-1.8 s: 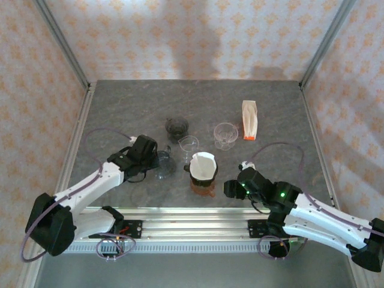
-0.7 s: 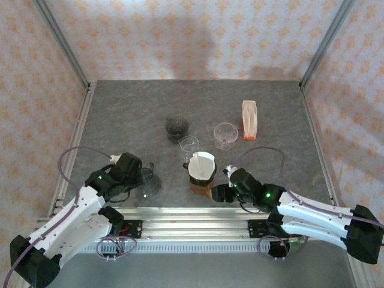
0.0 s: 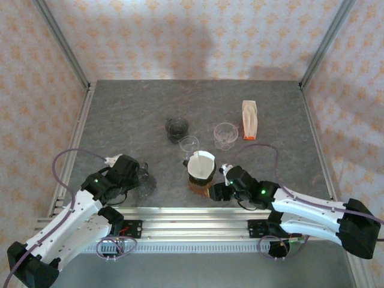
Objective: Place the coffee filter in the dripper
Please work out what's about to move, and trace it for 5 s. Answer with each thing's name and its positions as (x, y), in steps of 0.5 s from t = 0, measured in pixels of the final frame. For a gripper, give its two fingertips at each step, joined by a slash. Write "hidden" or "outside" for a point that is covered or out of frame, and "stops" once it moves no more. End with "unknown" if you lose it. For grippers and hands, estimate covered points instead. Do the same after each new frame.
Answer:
amber glass carafe: (200, 184) (200, 184) (200, 184) (196, 182) (182, 176) (169, 170) (168, 170) (168, 170) (168, 170) (167, 167) (162, 159)
dark green dripper with white liner: (200, 168) (200, 168) (200, 168) (196, 166) (180, 159) (163, 153) (162, 153) (162, 153) (162, 153) (161, 150) (156, 142)
robot's right gripper: (210, 191)/(219, 188) (208, 186)/(217, 182) (214, 187)/(220, 185) (207, 184)/(212, 183) (194, 176)/(198, 175) (180, 164)/(184, 164) (185, 166)/(191, 165) (182, 184)/(187, 182) (171, 183)/(176, 181) (167, 178)/(171, 177) (162, 165)/(166, 165)

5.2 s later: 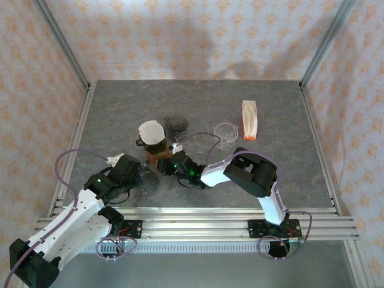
smoky glass carafe: (148, 179) (157, 181) (168, 183) (186, 182) (193, 181) stops
smoky transparent dripper: (176, 127) (176, 127) (176, 127) (176, 127) (176, 127) (176, 127) (176, 127) (176, 125) (183, 115) (194, 112) (194, 129)
robot's left gripper: (133, 177)/(133, 177) (136, 177)/(136, 177) (160, 180)/(160, 180) (183, 176)/(184, 176) (174, 174)/(188, 174) (147, 171)/(169, 169) (142, 176)/(164, 174) (140, 175)/(161, 172) (138, 177)/(159, 173) (136, 177)/(156, 173) (135, 179)/(155, 175)
robot's right gripper: (158, 162)/(163, 162) (169, 175)/(175, 174) (203, 169)/(211, 168) (219, 170)/(231, 170) (213, 161)/(226, 162) (188, 122)/(201, 123) (183, 118)/(192, 119) (185, 122)/(187, 122) (191, 115)/(191, 115) (205, 103)/(205, 103) (207, 149)/(208, 149)

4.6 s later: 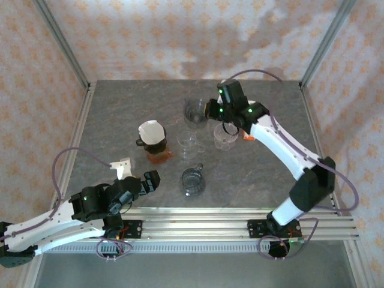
smoky transparent dripper: (196, 112) (194, 133) (191, 155) (190, 172) stops
robot's right gripper: (207, 109)/(208, 109) (205, 156)/(206, 156) (202, 165)/(203, 165) (201, 166)/(201, 166) (197, 167)/(209, 166) (215, 145)/(229, 146) (244, 124)/(254, 126) (247, 114)/(253, 115) (250, 111)/(254, 112) stops

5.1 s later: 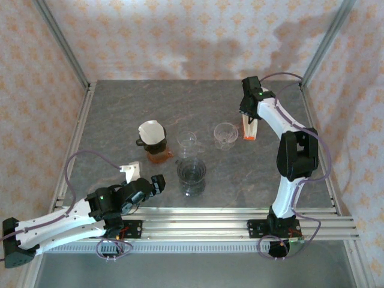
white paper coffee filter: (250, 119) (250, 119) (250, 119) (253, 121) (252, 126) (213, 164) (196, 172) (196, 167) (206, 165) (197, 168) (194, 170)
robot's right gripper: (249, 110)/(252, 112) (250, 111)/(252, 112) (252, 113)/(252, 113) (261, 110)/(261, 110) (253, 121)/(253, 121) (213, 160)/(213, 160) (201, 161)/(201, 161) (203, 155)/(203, 155) (201, 159)/(201, 159) (190, 162)/(190, 162) (188, 169)/(188, 169)

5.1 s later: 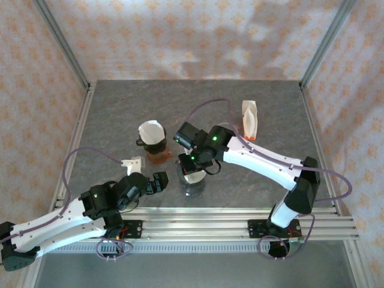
robot's left gripper: (145, 176)/(165, 174) (147, 173)/(167, 172) (173, 158)/(187, 160) (171, 163)/(183, 166) (171, 166)/(181, 169) (171, 166)/(182, 169) (171, 168)/(181, 171) (167, 167)/(183, 171) (169, 169)/(180, 171) stops
robot's right gripper: (187, 169)/(187, 169) (182, 166)/(194, 162) (202, 164)/(215, 160) (204, 163)/(217, 159) (198, 161)/(205, 158) (197, 162)/(201, 160) (200, 160)/(200, 159) (200, 160)/(200, 160) (200, 160)/(200, 160) (191, 164)/(205, 157) (193, 166)/(209, 159)

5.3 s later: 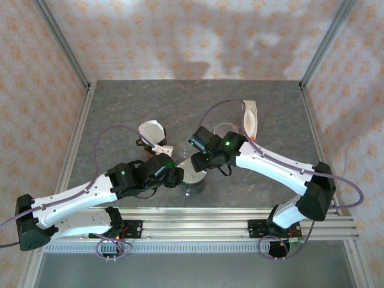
robot's left gripper: (170, 170)/(181, 172) (169, 170)/(181, 172) (170, 171)/(182, 173) (170, 171)/(182, 173) (170, 171)/(182, 173) (171, 171)/(183, 173) (171, 171)/(183, 173) (172, 170)/(183, 172) (169, 169)/(185, 172) (161, 164)/(180, 166) (165, 166)/(182, 168)
robot's right gripper: (198, 163)/(214, 158) (196, 163)/(212, 158) (200, 168)/(214, 163) (200, 166)/(215, 161) (191, 170)/(207, 164) (191, 171)/(206, 166) (193, 169)/(208, 164) (202, 162)/(218, 157) (202, 158)/(218, 154) (196, 159)/(209, 154) (197, 161)/(203, 158)

